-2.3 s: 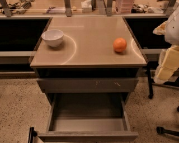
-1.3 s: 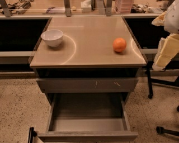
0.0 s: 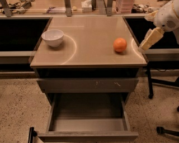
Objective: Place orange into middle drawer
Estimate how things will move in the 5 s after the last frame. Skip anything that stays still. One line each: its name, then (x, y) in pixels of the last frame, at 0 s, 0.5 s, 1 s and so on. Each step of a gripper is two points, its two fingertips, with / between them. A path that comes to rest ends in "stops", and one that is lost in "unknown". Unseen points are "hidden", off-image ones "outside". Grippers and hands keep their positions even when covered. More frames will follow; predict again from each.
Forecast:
robot gripper with yellow fingers: (141, 50)/(145, 18) (140, 50)/(146, 19) (135, 50)/(139, 20) (128, 49)/(132, 22) (125, 50)/(129, 25) (123, 51)/(128, 28) (121, 52)/(126, 30) (119, 53)/(124, 32) (117, 52)/(121, 35) (116, 50)/(119, 38) (116, 49)/(119, 39)

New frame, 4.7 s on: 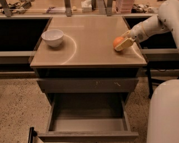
orange: (120, 44) (120, 44) (121, 45) (133, 38) (138, 35) (142, 44) (147, 53) (142, 72) (140, 78) (138, 86) (136, 93)
robot gripper with yellow fingers: (116, 49)/(119, 39) (116, 49)/(119, 39) (118, 51)/(121, 40) (127, 45)/(131, 32) (131, 42)/(137, 27) (134, 50)/(141, 37) (137, 58)/(144, 46) (133, 75)/(140, 66) (132, 81)/(139, 72) (130, 88)/(137, 81) (128, 95)/(135, 89)

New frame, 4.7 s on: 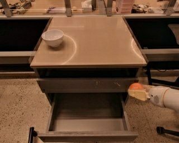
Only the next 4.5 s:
orange: (136, 90) (135, 95) (132, 100) (126, 106) (122, 108) (117, 107) (112, 109) (110, 110) stops
robot gripper with yellow fingers: (129, 92)/(135, 86) (128, 96)/(134, 91) (125, 100)/(131, 97) (120, 106)/(124, 103) (116, 107)/(120, 105) (112, 106)/(116, 105) (107, 107)/(111, 106) (105, 108)/(109, 107) stops

